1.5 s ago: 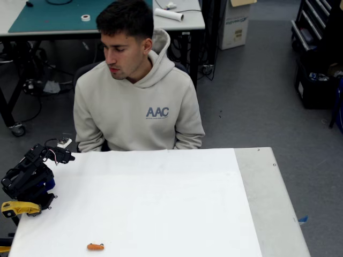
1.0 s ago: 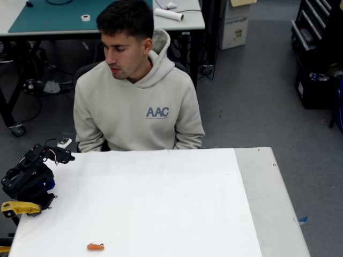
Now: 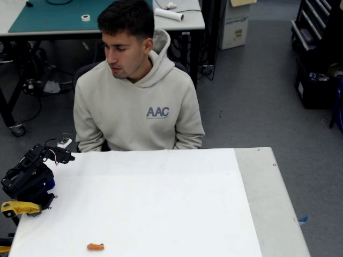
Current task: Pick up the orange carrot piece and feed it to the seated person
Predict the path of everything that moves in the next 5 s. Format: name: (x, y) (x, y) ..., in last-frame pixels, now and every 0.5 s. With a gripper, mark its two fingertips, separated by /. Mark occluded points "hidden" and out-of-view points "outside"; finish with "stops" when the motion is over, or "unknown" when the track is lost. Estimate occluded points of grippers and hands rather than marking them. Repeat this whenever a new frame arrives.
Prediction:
gripper: (75, 159)/(75, 159) (75, 159)/(75, 159) (75, 159)/(75, 159) (75, 159)/(75, 159) (73, 164)/(73, 164) (83, 164)/(83, 164) (97, 169)/(97, 169) (107, 174)/(107, 174) (110, 178)/(110, 178) (105, 179)/(105, 179) (107, 183)/(107, 183)

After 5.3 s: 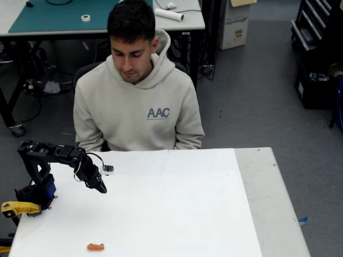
orange carrot piece: (95, 247) (95, 247) (95, 247) (95, 247) (95, 247) (95, 247) (96, 247) (96, 246) (96, 246) (111, 220) (130, 188)
gripper: (107, 193)/(107, 193) (100, 218)/(100, 218) (92, 234)/(92, 234) (87, 239)/(87, 239) (92, 238)/(92, 238) (96, 241)/(93, 247) (97, 242)/(94, 249) (95, 244)/(93, 251) (93, 246)/(92, 250) (108, 240)/(107, 243) (132, 192)/(132, 194)

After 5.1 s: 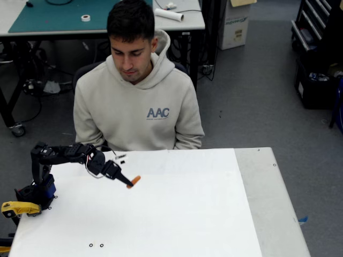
orange carrot piece: (133, 182) (133, 152) (130, 115) (136, 101) (123, 83) (120, 81) (117, 78) (119, 80) (119, 80) (120, 78) (121, 77)
gripper: (133, 183)/(134, 183) (137, 149)/(139, 147) (132, 118)/(133, 115) (139, 103)/(139, 100) (127, 85)/(126, 82) (125, 83)/(124, 80) (120, 79)/(119, 76) (123, 82)/(122, 79) (123, 82)/(122, 79) (124, 82)/(123, 77) (128, 86)/(127, 81)

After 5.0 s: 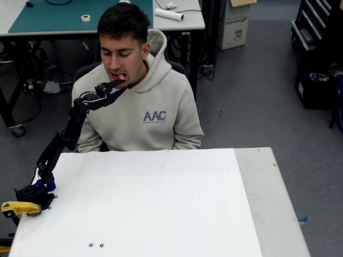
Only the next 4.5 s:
gripper: (128, 86)/(127, 81) (127, 86)/(127, 86) (125, 84)/(125, 84) (116, 76)/(116, 76) (103, 77)/(103, 77) (96, 99)/(96, 99) (86, 128)/(86, 128) (83, 140)/(83, 140) (85, 157)/(85, 157) (84, 159)/(84, 159)

